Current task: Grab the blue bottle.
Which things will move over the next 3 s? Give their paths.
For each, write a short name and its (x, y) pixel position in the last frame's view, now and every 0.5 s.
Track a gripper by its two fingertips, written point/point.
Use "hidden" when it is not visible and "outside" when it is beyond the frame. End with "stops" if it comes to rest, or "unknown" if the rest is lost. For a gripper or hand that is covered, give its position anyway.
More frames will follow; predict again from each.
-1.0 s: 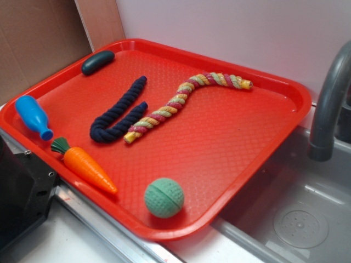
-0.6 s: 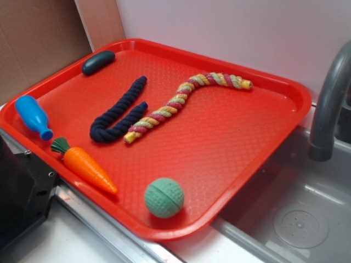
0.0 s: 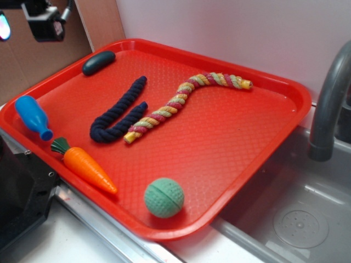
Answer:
blue plastic bottle: (33, 116) (33, 116) (35, 116) (41, 115) (44, 115) (28, 70) (7, 20)
robot's right gripper: (4, 31)/(48, 32) (22, 83)/(64, 70) (17, 101)/(58, 86) (17, 118)/(58, 106) (34, 118)/(65, 110) (45, 71)/(71, 66) (27, 11)/(46, 10)

